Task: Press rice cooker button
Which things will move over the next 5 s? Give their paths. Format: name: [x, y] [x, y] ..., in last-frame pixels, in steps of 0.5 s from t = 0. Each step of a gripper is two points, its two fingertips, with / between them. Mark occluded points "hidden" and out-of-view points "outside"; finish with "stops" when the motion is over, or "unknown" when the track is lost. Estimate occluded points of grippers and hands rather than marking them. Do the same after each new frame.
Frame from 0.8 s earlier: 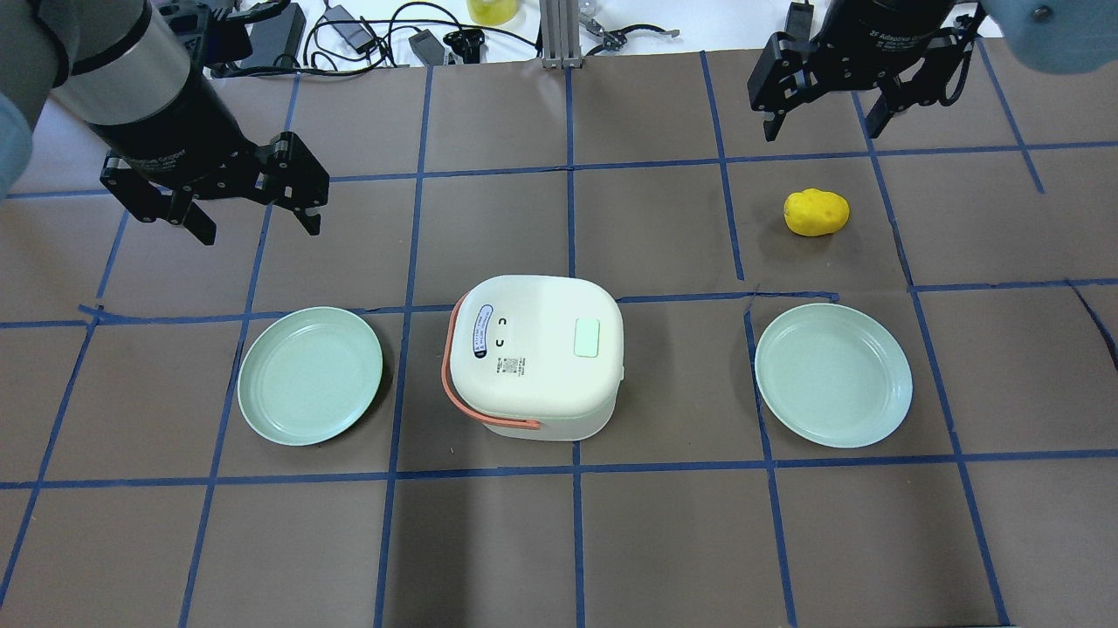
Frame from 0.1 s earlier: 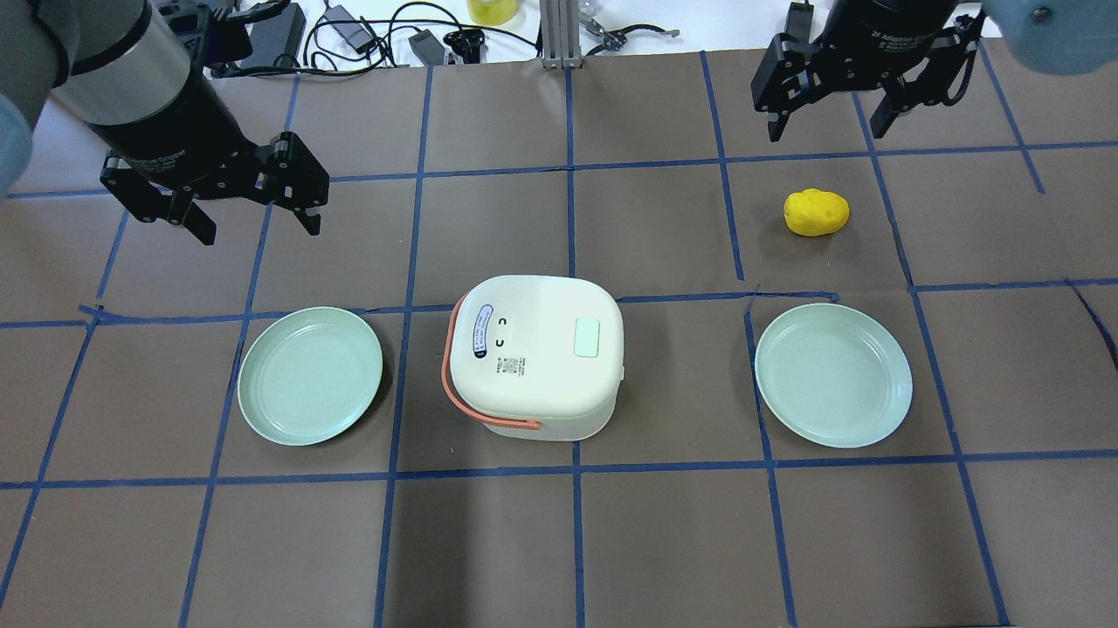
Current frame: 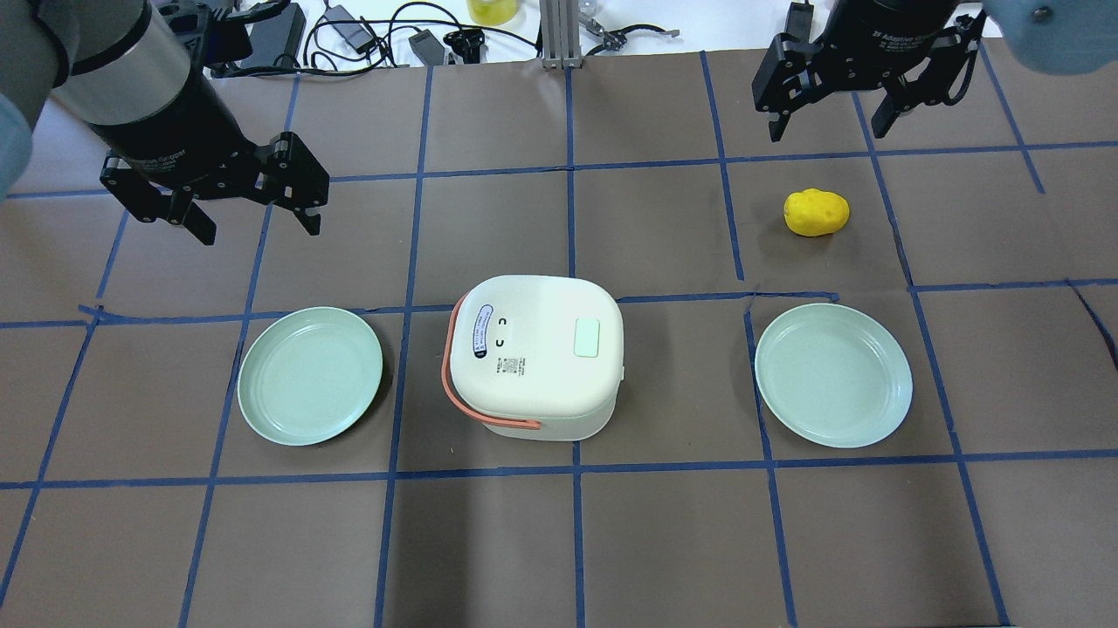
white rice cooker lid: [536, 345] [536, 345] [536, 345] [536, 345] [536, 345] [536, 345] [536, 345] [536, 345] [536, 344] [535, 342] [518, 324]
robot's right gripper: [778, 133]/[873, 130] [776, 131]/[871, 129] [776, 124]/[870, 122] [767, 141]/[790, 141] [653, 213]/[653, 213] [592, 302]/[592, 302] [586, 328]/[586, 328] [594, 333]/[594, 333] [591, 333]/[591, 333] [591, 321]/[593, 321] [605, 231]/[664, 233]

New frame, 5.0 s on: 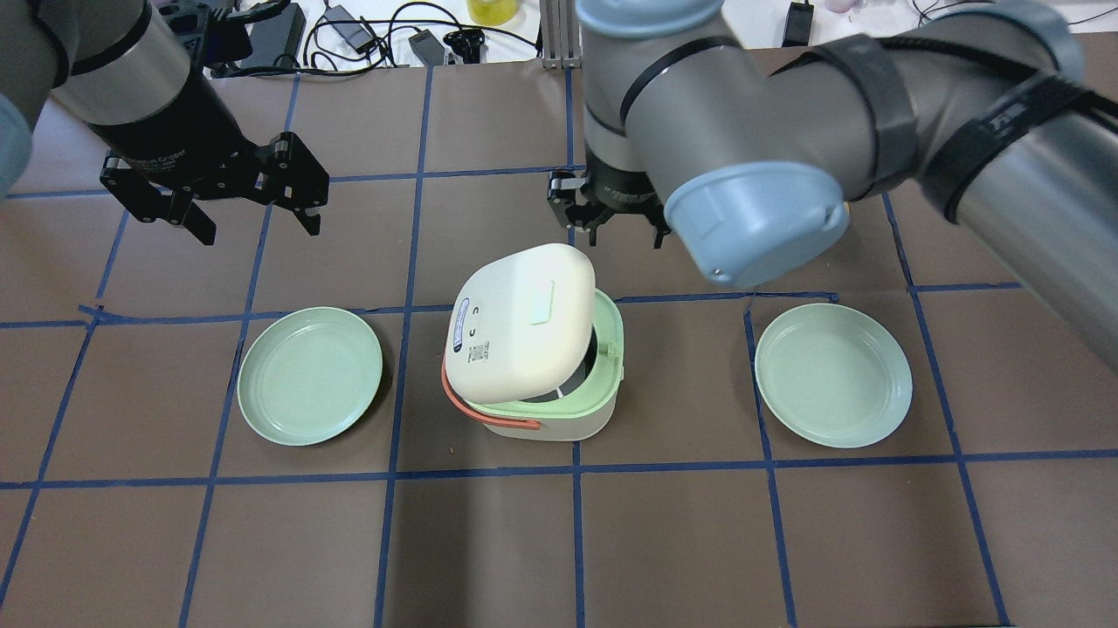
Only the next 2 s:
white rice cooker lid: [521, 324] [481, 314] [444, 304] stops
robot's right gripper: [600, 238]/[654, 240] [686, 153]/[777, 153] [757, 123]/[849, 117] [801, 114]/[894, 104] [794, 122]/[888, 112]

